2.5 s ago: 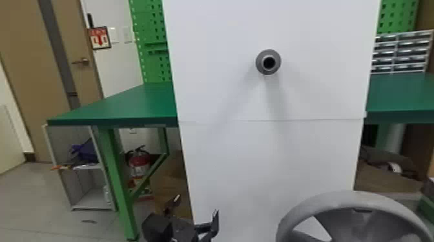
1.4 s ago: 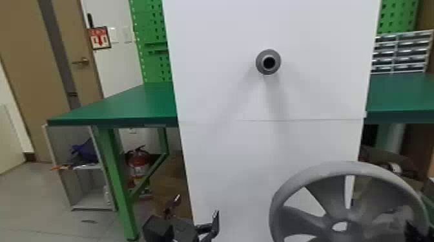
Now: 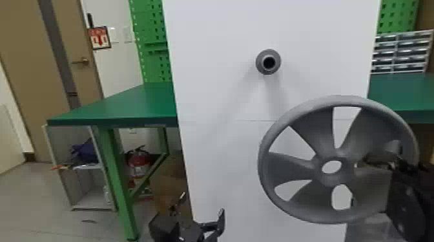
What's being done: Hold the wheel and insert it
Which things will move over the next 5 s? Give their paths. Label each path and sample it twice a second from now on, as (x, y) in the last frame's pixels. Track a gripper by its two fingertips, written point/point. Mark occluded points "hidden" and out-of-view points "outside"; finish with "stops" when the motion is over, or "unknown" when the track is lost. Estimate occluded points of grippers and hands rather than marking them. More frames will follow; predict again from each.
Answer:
gray five-spoke wheel: (338, 160) (331, 151) (323, 142) (315, 134) (313, 118) (310, 103) (305, 89) (297, 81) (289, 74) (282, 66) (278, 60)
robot's left gripper: (195, 191)/(231, 207) (197, 191)/(232, 207) (197, 191)/(233, 207) (198, 191)/(233, 208) (199, 191)/(234, 207) (203, 190)/(239, 207) (207, 191)/(242, 210) (208, 192)/(243, 211) (209, 193)/(243, 212) stops
robot's right gripper: (406, 160)/(412, 160) (399, 147)/(405, 147) (389, 139)/(395, 139) (383, 129)/(389, 129) (380, 114)/(386, 114) (384, 100)/(390, 99) (376, 79)/(382, 78) (365, 68)/(370, 67) (358, 60)/(363, 60) (353, 63)/(358, 62) (348, 58)/(353, 58)

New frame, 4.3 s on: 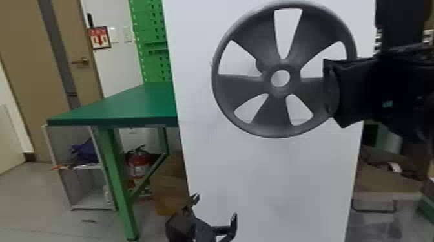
gray five-spoke wheel: (284, 69) (280, 63) (275, 57) (270, 57) (269, 59) (271, 57) (272, 55) (272, 55) (274, 55) (279, 53) (282, 55)
robot's right gripper: (354, 62)/(359, 61) (350, 63)/(355, 63) (347, 51)/(352, 50) (338, 51)/(343, 50) (338, 54)/(343, 53) (340, 50)/(345, 50) (341, 47)/(347, 46) (340, 47)/(345, 46) (341, 47)/(346, 46) (346, 46)/(350, 46) (346, 49)/(351, 48)

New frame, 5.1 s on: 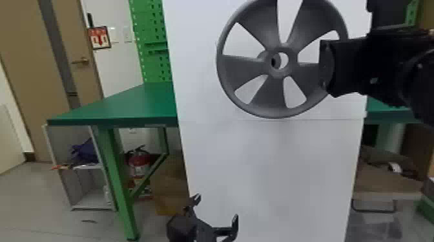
gray five-spoke wheel: (282, 55) (280, 57) (278, 57) (276, 58) (276, 58) stops
robot's right gripper: (346, 50)/(351, 50) (342, 52)/(346, 52) (338, 50)/(342, 49) (333, 53)/(337, 52) (330, 51)/(335, 50) (333, 46)/(337, 45) (330, 43)/(335, 42) (333, 47)/(337, 46) (326, 47)/(330, 46) (330, 50)/(334, 49) (332, 44)/(336, 43)

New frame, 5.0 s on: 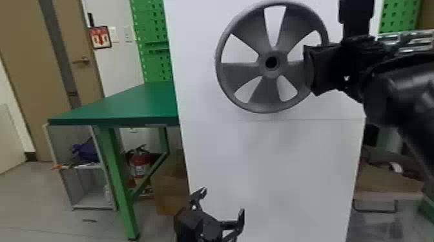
robot's left gripper: (216, 188)/(251, 208) (218, 189)/(253, 210) (219, 189)/(253, 211) (217, 189)/(252, 211) (216, 191)/(251, 213) (217, 191)/(251, 214) (217, 190)/(252, 213) (216, 193)/(250, 215) (209, 194)/(244, 214) (194, 186)/(229, 201) (189, 182)/(226, 195)
robot's right gripper: (332, 44)/(336, 43) (337, 48)/(341, 48) (334, 60)/(338, 59) (330, 62)/(334, 62) (329, 70)/(334, 69) (335, 66)/(341, 65) (330, 67)/(348, 65) (328, 65)/(368, 62) (305, 67)/(344, 66) (294, 90)/(333, 88) (307, 123)/(347, 124)

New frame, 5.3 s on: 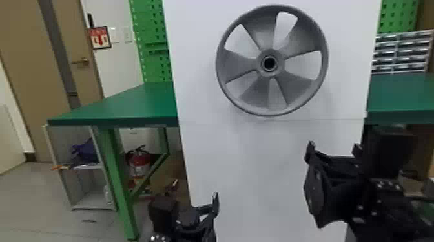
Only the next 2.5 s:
robot's right gripper: (318, 143)/(358, 146) (344, 179)/(387, 184) (355, 205)/(399, 212) (363, 222)/(409, 230) (365, 234)/outside (367, 237)/outside

